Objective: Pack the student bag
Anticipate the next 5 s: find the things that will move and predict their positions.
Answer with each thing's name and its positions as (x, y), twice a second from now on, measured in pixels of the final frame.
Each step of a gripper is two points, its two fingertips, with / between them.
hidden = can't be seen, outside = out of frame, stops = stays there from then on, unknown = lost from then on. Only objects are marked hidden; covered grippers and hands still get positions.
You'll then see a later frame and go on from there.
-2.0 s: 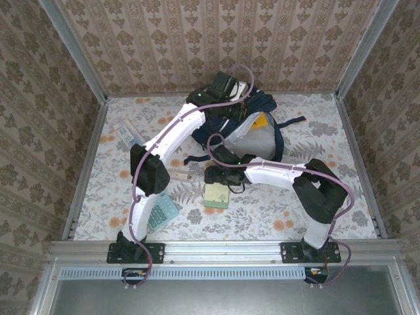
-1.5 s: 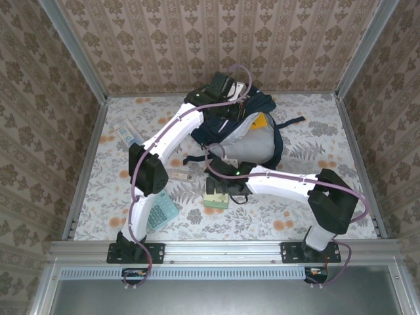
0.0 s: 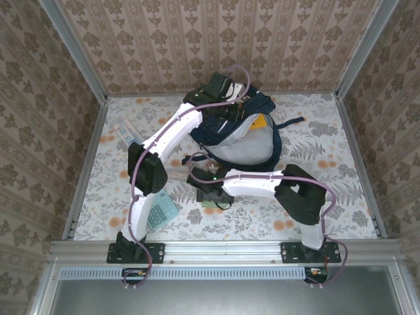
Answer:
light green notebook: (215, 194) (233, 175) (250, 156) (253, 142) (251, 148) (257, 144) (255, 145) (252, 146) stops
robot's right gripper: (205, 195)/(225, 196) (217, 181)/(237, 184) (243, 152)/(261, 161) (245, 137)/(263, 151) (246, 133)/(263, 148) (222, 167)/(242, 171) (185, 190)/(195, 188) (168, 195)/(174, 193) (160, 193)/(168, 190) (158, 190)/(162, 189) (175, 190)/(178, 189)

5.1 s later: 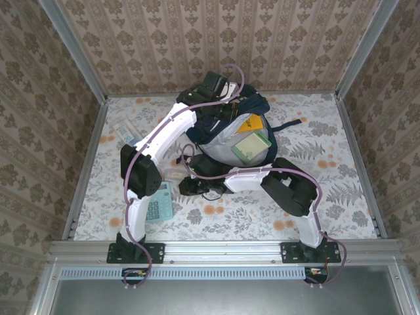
navy backpack: (233, 127) (233, 127) (233, 127) (233, 127) (233, 127) (232, 129) (232, 131) (232, 131) (232, 131) (231, 133) (229, 137)
light green notebook: (251, 147) (251, 147) (251, 147) (251, 147) (251, 147) (251, 147) (251, 147) (251, 148) (250, 149) (249, 152) (246, 156)
teal calculator: (157, 201) (157, 201) (157, 201) (153, 199) (168, 198) (198, 182) (229, 163) (232, 155) (228, 151) (224, 151) (220, 157)
robot's left gripper: (233, 114)/(233, 114) (233, 114)/(233, 114) (233, 114)/(233, 114) (233, 114)/(233, 114) (233, 114)/(233, 114) (233, 113)/(233, 113) (232, 112)/(232, 112) (233, 113)/(233, 113) (234, 113)/(234, 113) (233, 123)/(233, 123) (228, 136)/(228, 136)
robot's right gripper: (180, 190)/(183, 189) (169, 180)/(175, 179) (162, 185)/(170, 183) (161, 185)/(164, 185) (179, 187)/(181, 186) (210, 175)/(212, 175) (250, 157)/(252, 158) (244, 140)/(247, 141) (240, 134)/(254, 140) (260, 137)/(275, 143) (255, 118)/(270, 129)

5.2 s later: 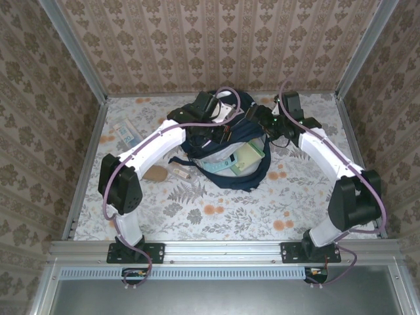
navy backpack: (228, 139) (230, 143) (237, 149) (241, 152) (241, 152) (241, 152) (242, 151) (243, 150) stops
light green notebook: (245, 157) (246, 163) (249, 170) (251, 173) (251, 173) (251, 173) (251, 173) (249, 173) (243, 169) stops
robot's left gripper: (228, 136)/(228, 136) (228, 139)/(228, 139) (237, 137)/(237, 137) (225, 131)/(233, 134) (175, 140)/(188, 138) (192, 164)/(204, 158) (216, 166)/(221, 161) (213, 151)/(213, 151) (206, 136)/(206, 136) stops
robot's right gripper: (249, 116)/(262, 127) (257, 127)/(258, 127) (272, 138)/(272, 139) (270, 145)/(271, 146) (270, 145)/(271, 145) (270, 145)/(271, 146) (270, 145)/(271, 146) (263, 145)/(275, 149) (223, 153)/(236, 148) (226, 150)/(240, 143) (225, 152)/(231, 149)

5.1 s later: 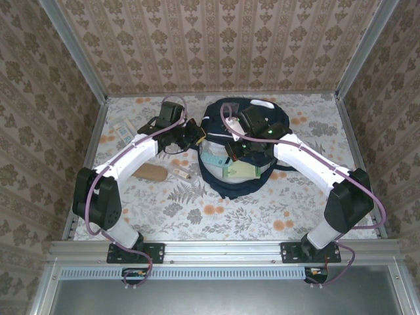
teal calculator: (219, 156) (219, 155) (219, 154) (219, 154) (220, 153) (221, 153) (223, 153) (226, 153) (228, 153) stops
brown glasses case: (149, 172) (149, 172) (149, 172) (149, 172) (148, 169) (170, 164) (207, 159) (237, 154) (222, 148) (217, 146) (217, 146)
robot's left gripper: (204, 136)/(204, 136) (165, 144)/(181, 129) (139, 179)/(155, 161) (144, 183)/(157, 165) (147, 179)/(154, 169) (173, 166)/(184, 159) (223, 169)/(235, 165) (237, 159)/(249, 155) (222, 153)/(234, 150) (208, 150)/(228, 146) (211, 164)/(223, 164)
robot's right gripper: (228, 151)/(228, 150) (227, 146)/(228, 146) (229, 135)/(230, 135) (230, 133)/(230, 133) (230, 133)/(231, 133) (238, 127)/(239, 127) (242, 120)/(243, 120) stops

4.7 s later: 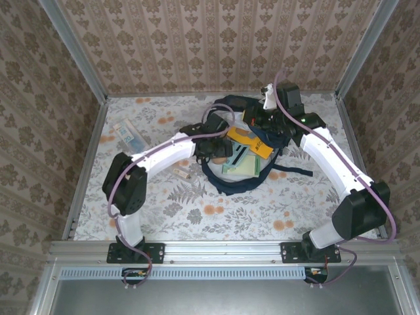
brown glasses case: (218, 147) (217, 146) (216, 142) (220, 135) (224, 130) (224, 130) (224, 131) (224, 131) (224, 131) (224, 131) hidden
small packaged eraser: (180, 173) hidden (180, 173) (180, 173) (180, 173) (180, 173) (180, 173) (180, 173) hidden (183, 173) (207, 157)
robot's left gripper: (208, 154)/(227, 152) (216, 168)/(218, 168) (214, 157)/(214, 157) (211, 143)/(212, 143) (206, 141)/(216, 137) (150, 158)/(161, 151) (152, 170)/(164, 161) (179, 180)/(193, 170) (182, 182)/(194, 173) (183, 177)/(191, 173) (209, 158)/(217, 154)

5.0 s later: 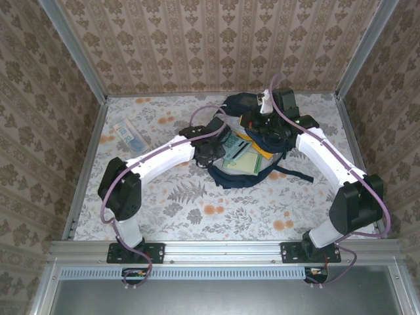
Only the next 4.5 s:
clear blue stationery case: (131, 136) (131, 136) (131, 136) (131, 136) (131, 136) (131, 136) hidden (137, 141) (155, 156) (177, 173)
robot's left gripper: (209, 158)/(217, 154) (213, 164)/(229, 155) (202, 155)/(216, 147) (209, 150)/(214, 147) (207, 155)/(214, 152) (165, 146)/(173, 142) (132, 147)/(135, 145) (140, 147)/(142, 145) (161, 164)/(164, 162) (182, 181)/(188, 178)

